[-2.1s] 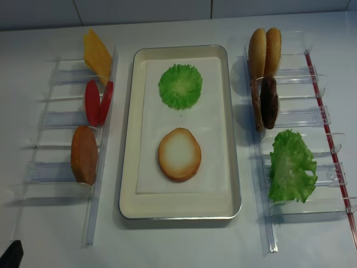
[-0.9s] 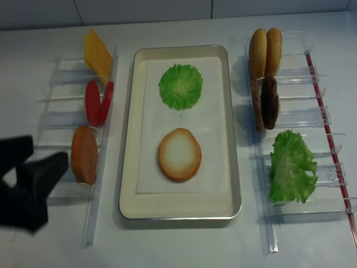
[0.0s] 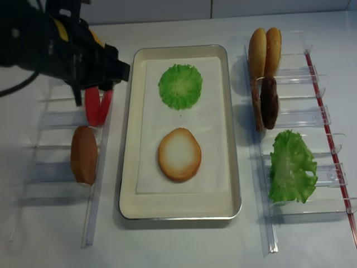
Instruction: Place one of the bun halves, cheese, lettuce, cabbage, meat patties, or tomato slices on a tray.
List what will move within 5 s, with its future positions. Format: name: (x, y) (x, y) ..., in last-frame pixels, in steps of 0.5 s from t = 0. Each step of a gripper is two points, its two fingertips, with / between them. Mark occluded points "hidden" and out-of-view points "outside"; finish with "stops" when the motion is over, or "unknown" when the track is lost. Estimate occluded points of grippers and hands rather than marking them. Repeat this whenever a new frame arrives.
red tomato slice: (106, 103) (106, 103) (106, 103) (106, 103) (106, 103) (106, 103) (104, 102) (98, 96) (98, 97) (133, 110) (167, 133)
black robot gripper: (128, 71)/(113, 59) (124, 90)/(105, 84) (121, 97)/(103, 92) (116, 99)/(101, 96) (113, 97)/(103, 95) (109, 95)/(105, 94) (107, 93)/(103, 93) (103, 84)/(99, 83) (101, 80)/(97, 79) (127, 93)/(124, 91) (158, 120)/(156, 117)

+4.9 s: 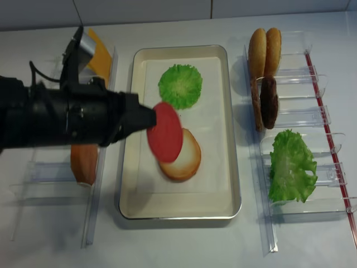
red tomato slice: (165, 132) (179, 138) (182, 149) (182, 144) (182, 145) (182, 144) (183, 145) (182, 149) stops
black robot gripper: (156, 119)/(154, 116) (168, 125)/(167, 122) (171, 135)/(170, 131) (171, 132)/(170, 128) (172, 134)/(171, 130) (172, 133)/(171, 129) (173, 134)/(172, 130) (173, 136)/(172, 132) (175, 135)/(173, 131) (176, 133)/(175, 129) (171, 132)/(175, 127)

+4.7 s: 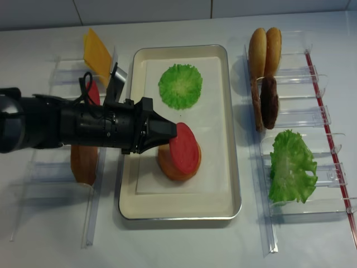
black robot gripper: (176, 132)/(176, 128) (167, 133)/(175, 126) (158, 133)/(174, 124) (131, 97)/(146, 87) (96, 75)/(109, 56) (50, 94)/(54, 63) (15, 192)/(0, 179) (34, 253)/(0, 248) (31, 251)/(0, 246) (22, 243)/(0, 238) (25, 245)/(0, 240)

